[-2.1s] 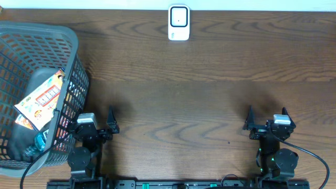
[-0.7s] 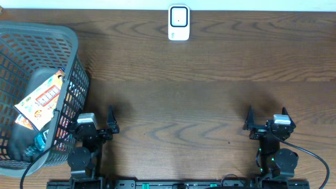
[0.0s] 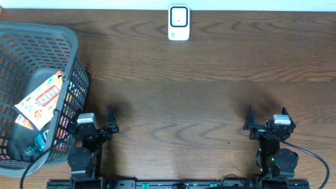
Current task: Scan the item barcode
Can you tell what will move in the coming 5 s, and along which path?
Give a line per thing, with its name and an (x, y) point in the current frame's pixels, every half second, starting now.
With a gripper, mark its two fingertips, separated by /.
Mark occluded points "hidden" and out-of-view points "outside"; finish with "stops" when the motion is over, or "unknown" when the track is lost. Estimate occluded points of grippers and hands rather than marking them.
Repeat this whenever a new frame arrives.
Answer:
yellow snack bag: (44, 99) (44, 99) (44, 99) (44, 99) (44, 99) (44, 99) (44, 99) (32, 82) (18, 64) (40, 52) (120, 64)
robot's left gripper: (81, 109)/(109, 106) (106, 103)/(131, 112) (95, 86)/(126, 102) (93, 58)/(121, 60) (51, 54)/(78, 40) (17, 103)/(16, 72) (41, 111)/(35, 87) (53, 104)/(53, 98) (27, 86)/(27, 85) (11, 67)/(11, 66) (124, 62)/(124, 61)

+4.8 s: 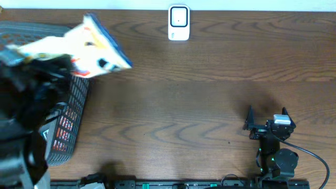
yellow snack bag: (75, 49) (171, 81) (175, 107) stops
robot's left gripper: (71, 58)/(71, 57) (162, 79)/(163, 78) (159, 103)/(181, 94) (167, 96)/(168, 95) (166, 102)/(167, 102) (151, 112)/(170, 107) (100, 55)/(131, 43) (20, 119)/(12, 84) (25, 119)/(15, 90) (44, 124)/(35, 103) (67, 126)/(55, 110)

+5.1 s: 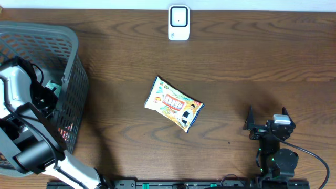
red snack bar: (64, 127) (60, 123) (47, 113) (38, 100) (77, 56) (169, 57) (204, 84) (206, 92) (207, 100) stops
robot's left gripper: (69, 125)/(57, 110) (74, 127)/(70, 122) (68, 120)/(68, 119) (38, 95)/(37, 94) (78, 44)/(78, 43) (191, 63)/(192, 63) (215, 90)/(216, 90) (213, 100)/(214, 100) (203, 97)/(219, 102) (167, 53)/(188, 56) (24, 73)/(46, 52)

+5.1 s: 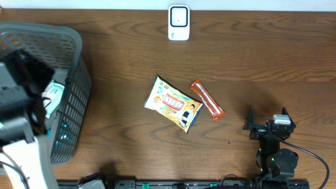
blue mouthwash bottle: (44, 141) hidden hidden hidden hidden hidden (38, 78) (83, 62) (147, 70) (210, 78) (209, 86)
robot's left gripper: (17, 88)/(35, 64) (31, 132)/(33, 108) (48, 147)/(46, 124) (52, 150)/(49, 128) (50, 147)/(48, 132) (37, 115)/(35, 97) (32, 81)/(27, 64) (106, 63)/(110, 50) (185, 74)/(197, 66) (212, 82)/(222, 76) (206, 91)/(216, 83)

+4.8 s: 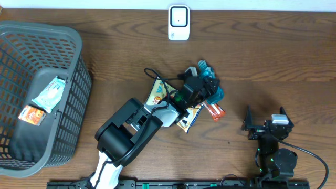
yellow snack bag: (174, 104) (172, 107) (170, 108) (167, 109) stops
red snack bar: (207, 100) (203, 107) (201, 109) (198, 110) (195, 111) stops
blue mouthwash bottle: (212, 83) (205, 91) stops
pale green wipes pack: (50, 94) (50, 94) (50, 94) (50, 94) (50, 94) (50, 94) (50, 94) (52, 97) (53, 100) stops
robot's left gripper: (208, 88)/(218, 81) (200, 97)/(210, 87) (197, 99)/(209, 88) (195, 89)/(214, 79) (133, 57)/(161, 45) (32, 97)/(37, 62) (41, 108)/(33, 82) (55, 108)/(48, 87) (57, 97)/(57, 97) (42, 95)/(42, 94) (49, 118)/(48, 99)

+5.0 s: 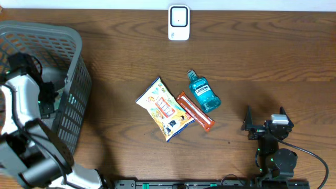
pale green wipes pack: (55, 102) (55, 102) (57, 105) hidden hidden hidden hidden (57, 94) (70, 87) (92, 75) (110, 66)
robot's left gripper: (49, 118)/(48, 99) (56, 105)/(56, 103) (54, 112)/(55, 108) (58, 128)/(58, 109) (56, 122)/(57, 102) (54, 119)/(57, 95) (59, 115)/(61, 91) (58, 102)/(59, 92) (66, 99)/(66, 98) (42, 74)/(42, 73) (126, 66)/(126, 66)

